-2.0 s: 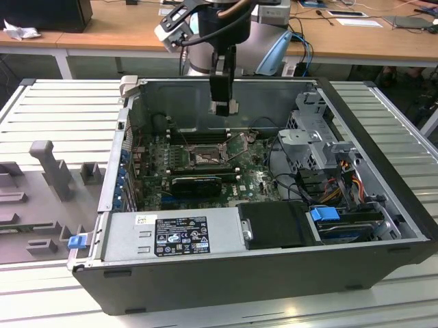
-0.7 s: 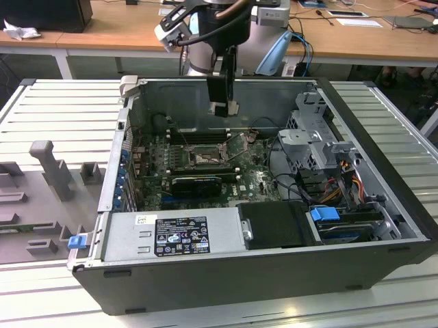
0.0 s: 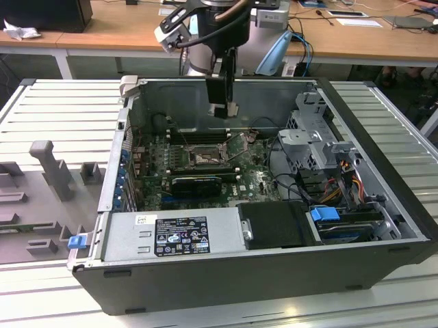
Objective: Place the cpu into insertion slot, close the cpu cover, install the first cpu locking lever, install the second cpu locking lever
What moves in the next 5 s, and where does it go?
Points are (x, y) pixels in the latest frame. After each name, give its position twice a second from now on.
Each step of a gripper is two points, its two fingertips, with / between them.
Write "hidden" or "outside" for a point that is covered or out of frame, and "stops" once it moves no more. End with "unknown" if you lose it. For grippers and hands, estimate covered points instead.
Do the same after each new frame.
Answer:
silver CPU chip: (224, 108) (223, 110) (223, 112) (222, 115) (222, 118) (221, 121) (220, 124) (220, 127) (219, 130) (219, 133) (219, 135)
gripper: (222, 118)/(226, 104) (223, 120)/(225, 105) (222, 122)/(223, 107) (222, 125)/(222, 111) (222, 127)/(222, 113) (222, 131)/(221, 116) (221, 134)/(220, 119) (220, 138)/(219, 123) (220, 141)/(218, 126) (219, 145)/(218, 131) (219, 146)/(217, 132)

